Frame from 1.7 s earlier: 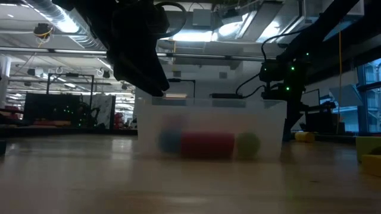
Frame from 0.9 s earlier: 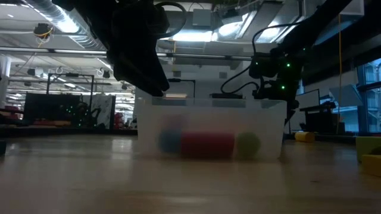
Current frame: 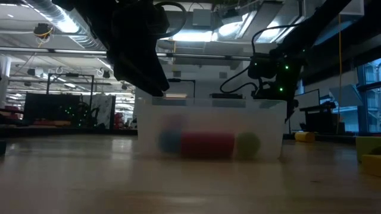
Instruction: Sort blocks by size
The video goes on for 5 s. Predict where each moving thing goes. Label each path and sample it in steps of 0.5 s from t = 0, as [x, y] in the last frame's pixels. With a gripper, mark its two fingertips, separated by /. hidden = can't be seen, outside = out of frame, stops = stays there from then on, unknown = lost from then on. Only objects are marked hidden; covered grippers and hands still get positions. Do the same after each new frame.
robot's left gripper: [161, 96]/[166, 90] [161, 96]/[166, 90] [161, 96]/[166, 90] [162, 63]/[165, 53] [123, 57]/[124, 48] [97, 68]/[98, 61] [56, 70]/[52, 57] outside outside outside outside
robot's right gripper: [272, 133]/[276, 130] [273, 129]/[278, 126] [275, 136]/[279, 134] [267, 131]/[271, 131] [234, 101]/[237, 104] [216, 95]/[219, 98] [217, 97]/[221, 98] stops

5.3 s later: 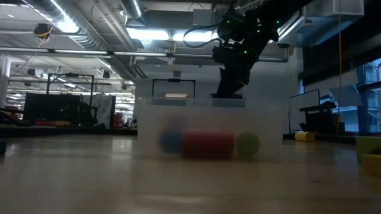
translucent plastic bin: [210, 128] [210, 128] [210, 128] [210, 128] [210, 128] [210, 128] [210, 128] [210, 128] [213, 128] [218, 128] [218, 128]
lime green round block: [248, 145] [248, 145] [248, 145] [248, 145] [248, 145] [248, 145] [248, 145] [248, 145] [254, 145] [265, 146] [269, 146]
green cylinder block: hidden hidden hidden hidden hidden hidden hidden [157, 73] [183, 94] [228, 129] [243, 143]
robot's left gripper: outside outside outside outside outside outside outside [70, 89]/[62, 70] [188, 86]/[190, 79] [190, 88]/[191, 81] [193, 92]/[195, 87]
robot's right gripper: [218, 97]/[222, 99] [218, 97]/[222, 99] [218, 97]/[222, 99] [218, 97]/[222, 99] [218, 97]/[222, 99] [217, 97]/[222, 99] [227, 78]/[227, 79] [254, 62]/[252, 64] [276, 58]/[275, 68] [292, 92]/[293, 92] [276, 107]/[285, 105]

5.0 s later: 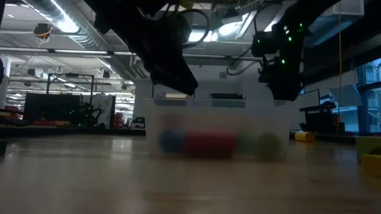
yellow cylinder block: [305, 137] [305, 137] [305, 137] [305, 137] [294, 136] hidden hidden hidden [239, 59] [237, 61] [239, 122]
robot's left gripper: [193, 93]/[196, 87] [192, 94]/[196, 90] [192, 94]/[196, 90] [192, 94]/[196, 90] [193, 94]/[196, 89] [182, 62]/[184, 55] [152, 68]/[153, 61] [110, 86]/[112, 81] [105, 83]/[104, 77] [105, 78]/[104, 69] [64, 67]/[47, 52]
robot's right gripper: [278, 108]/[287, 107] [287, 122]/[299, 121] [298, 135]/[310, 133] [301, 135]/[308, 134] [292, 137]/[299, 136] [255, 128]/[262, 131] [249, 109]/[255, 112] [237, 83]/[239, 88] [240, 62]/[237, 70] [235, 57]/[232, 65] [236, 54]/[231, 68]

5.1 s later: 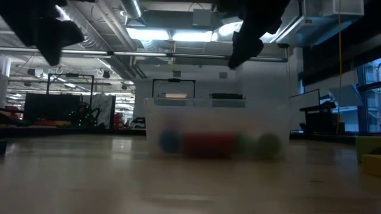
yellow cylinder block: [239, 130] [229, 132] stops
long blue block: [1, 148] [1, 148] [1, 148] [1, 148] [1, 148] [1, 148] [36, 151] [57, 152] stops
small yellow cube: hidden hidden hidden hidden hidden hidden hidden [81, 119] [104, 109] [110, 104] [139, 94]
robot's left gripper: [56, 64]/[35, 48] outside outside outside outside outside [32, 149]/[5, 153] [84, 128]/[67, 130] [109, 111]/[100, 114] [109, 106]/[101, 108] [133, 94]/[128, 97]
robot's right gripper: [237, 55]/[232, 69] [257, 47]/[249, 60] [275, 51]/[265, 62] [276, 52]/[266, 63] [291, 54]/[279, 63] [294, 58]/[283, 63] [298, 88]/[287, 91] [288, 85]/[279, 89] [285, 82]/[277, 87] stops

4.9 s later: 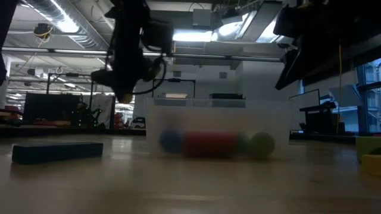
small yellow cube: [126, 97] [193, 79] hidden hidden hidden hidden hidden hidden hidden hidden hidden
robot's left gripper: [127, 97]/[121, 101] [192, 82]/[192, 83] [206, 92]/[208, 93] [211, 89]/[216, 88] [212, 88]/[216, 87] [207, 92]/[210, 92] [207, 92]/[210, 92] [207, 92]/[210, 92] [205, 93]/[209, 93] [205, 93]/[209, 93] [191, 74]/[193, 73]
robot's right gripper: [285, 84]/[277, 89] [296, 70]/[291, 73] [329, 77]/[329, 75] [340, 85]/[339, 83] [357, 104]/[348, 102] outside/[370, 113] [380, 131]/[365, 126] outside/[371, 130] outside/[380, 135] outside [380, 125]/[369, 122]

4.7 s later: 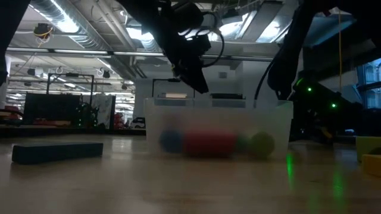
small red cube: hidden hidden [307, 113] [287, 98] [234, 99] [199, 97] hidden hidden hidden hidden hidden
robot's left gripper: [203, 91]/[207, 91] [169, 65]/[168, 63] [125, 46]/[124, 41] [106, 62]/[106, 56] [108, 91]/[112, 86] [112, 89]/[113, 84] [108, 86]/[107, 80] [104, 83]/[100, 76] [89, 81]/[78, 72] [6, 103]/outside outside
robot's right gripper: outside [359, 119]/[350, 116] [305, 112]/[300, 108] [300, 94]/[296, 91] [226, 95]/[227, 95] [199, 98]/[201, 98] [199, 105]/[201, 105] [199, 105]/[201, 105] [199, 104]/[204, 103] [207, 93]/[211, 94] [207, 85]/[210, 86]

